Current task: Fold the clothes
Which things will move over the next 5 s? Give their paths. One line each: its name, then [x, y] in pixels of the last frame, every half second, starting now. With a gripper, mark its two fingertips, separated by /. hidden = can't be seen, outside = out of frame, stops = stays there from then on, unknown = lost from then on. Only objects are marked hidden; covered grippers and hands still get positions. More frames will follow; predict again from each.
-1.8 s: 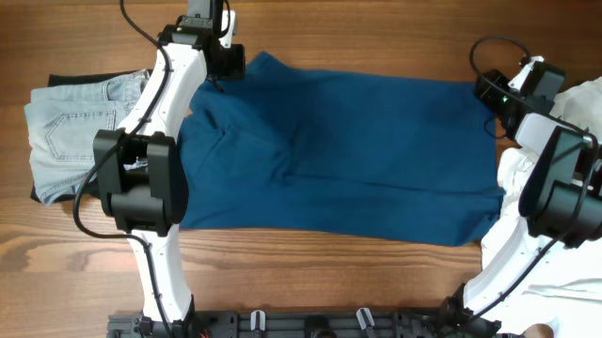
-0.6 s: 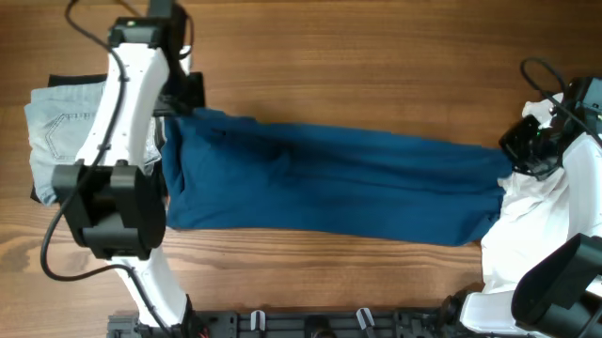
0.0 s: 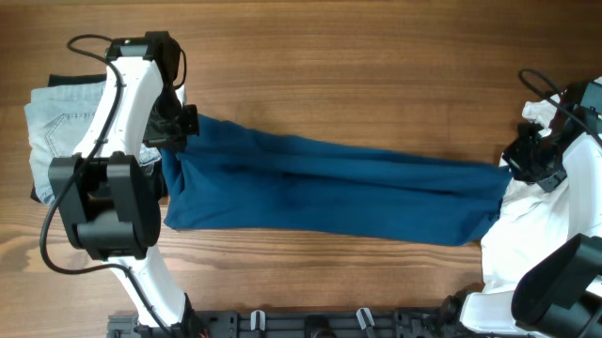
blue polo shirt: [320, 186] [320, 186] [320, 186] [316, 186] [295, 182] [286, 177] [295, 170] [287, 169] [264, 170] [259, 170] [259, 170]
folded light blue jeans: [88, 134] [88, 134] [88, 134] [86, 134] [71, 132] [62, 131] stops
folded black garment: [101, 141] [101, 141] [101, 141] [98, 141] [85, 140] [77, 139] stops
robot's left gripper: [180, 152]/[180, 152] [170, 166]/[185, 164] [187, 134]/[192, 133] [199, 145]/[199, 145] [152, 146]/[152, 146] [155, 146]/[155, 146] [162, 148]/[169, 144] [154, 123]/[167, 116] [158, 125]/[172, 117] stops
robot's right gripper: [519, 170]/[519, 171] [516, 172]/[531, 184] [483, 123]/[501, 140] [478, 125]/[498, 144] [450, 170]/[475, 195] [428, 186]/[438, 194] [462, 152]/[462, 152] [417, 131]/[418, 131] [306, 146]/[306, 146] [316, 143]/[335, 152] [326, 168]/[345, 172]

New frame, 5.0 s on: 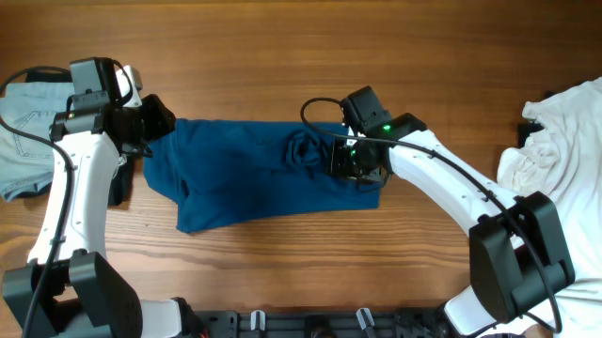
robot's left gripper: [158, 125]/[173, 118] [158, 125]/[173, 117] [156, 123]/[173, 114] [156, 123]/[173, 114] [156, 123]/[173, 114] [156, 122]/[173, 114] [156, 122]/[173, 113] [155, 121]/[173, 112] [154, 121]/[174, 111] [154, 125]/[176, 114] [153, 138]/[184, 123]
robot's right gripper: [326, 168]/[345, 172] [297, 185]/[297, 185] [319, 167]/[341, 166] [324, 172]/[349, 166] [335, 167]/[335, 167] [286, 192]/[305, 187] [337, 173]/[347, 170] [272, 193]/[279, 190] [294, 148]/[313, 145] [287, 153]/[287, 153] [314, 124]/[322, 127]

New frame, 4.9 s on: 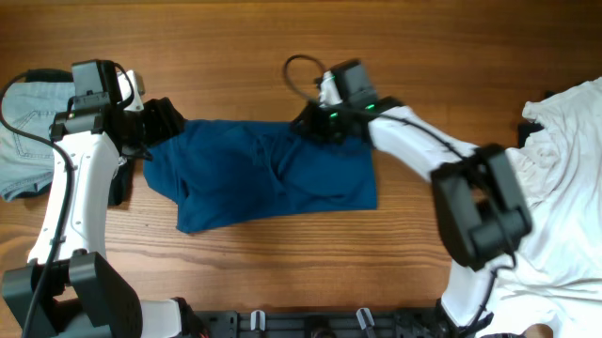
blue polo shirt: [259, 170] [259, 170] [259, 170] [259, 170] [262, 170] [262, 170] [262, 170] [267, 171] [269, 165] [288, 165] [322, 171]
robot's left gripper: [152, 135]/[182, 121] [234, 144]/[260, 143] [272, 180]/[295, 183] [259, 163]/[260, 163] [239, 163]/[257, 164] [155, 166]/[188, 148] [154, 186]/[186, 164] [187, 171]/[192, 168] [185, 147]/[186, 147] [283, 131]/[284, 131] [349, 154]/[352, 154]
robot's right gripper: [295, 125]/[301, 128] [348, 158]/[375, 163] [362, 183]/[372, 185] [364, 185]/[368, 186] [357, 187]/[377, 189] [342, 146]/[345, 146] [322, 169]/[324, 170] [320, 166]/[321, 167] [331, 159]/[333, 160] [394, 147]/[398, 150] [409, 147]/[413, 150]

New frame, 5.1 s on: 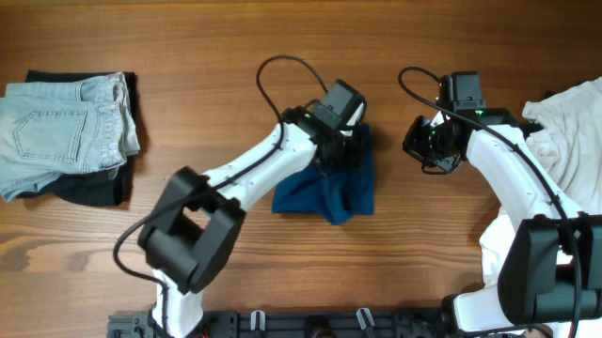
blue polo shirt: [328, 173] [326, 171] [326, 169] [332, 163] [332, 163] [334, 165] [337, 168] [339, 170] [300, 146] [249, 114] [152, 88]
robot's left gripper: [349, 156]/[363, 158] [321, 137]/[364, 140] [265, 130]/[295, 129] [274, 151]/[294, 151] [272, 152]/[295, 152] [274, 149]/[296, 149] [255, 155]/[289, 153] [273, 147]/[309, 144] [319, 161]/[341, 158] [288, 151]/[292, 149] [125, 72]/[129, 69]
robot's right gripper: [409, 148]/[413, 150] [394, 141]/[403, 144] [349, 149]/[359, 149] [378, 119]/[393, 123] [362, 153]/[388, 154] [386, 183]/[387, 183] [392, 157]/[401, 158] [367, 174]/[368, 174] [366, 173]/[366, 173] [362, 174]/[363, 174] [373, 135]/[375, 136]

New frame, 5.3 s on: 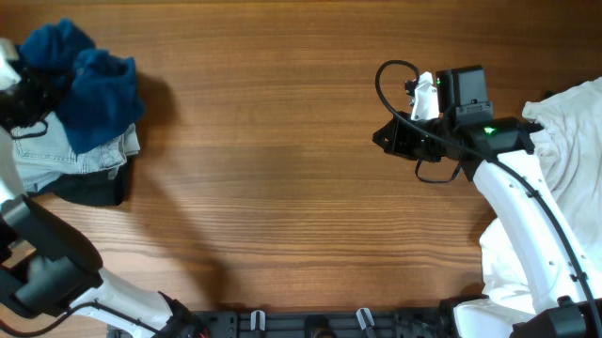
blue polo shirt: [87, 89] [79, 106] stops
robot's left gripper: [67, 80]/[71, 76] [28, 145]/[46, 117] outside [67, 126]/[68, 124] [62, 75]/[114, 63] [94, 121]/[158, 117] stops
robot's right gripper: [374, 137]/[376, 137] [375, 140]/[376, 141] [375, 140]/[376, 141] [375, 141]/[377, 142] [397, 100]/[401, 99] [402, 129]/[456, 111] [399, 122]/[450, 117] [417, 149]/[478, 128] [406, 180]/[460, 163] [402, 184]/[453, 167] [402, 184]/[453, 167]

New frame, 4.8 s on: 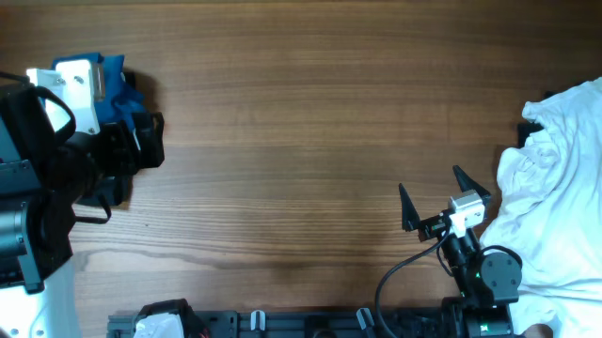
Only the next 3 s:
robot's left gripper: [94, 122]/[158, 117] [84, 127]/[151, 122] [118, 107]/[184, 113] [152, 159]/[209, 167] [166, 176]/[217, 183] stops

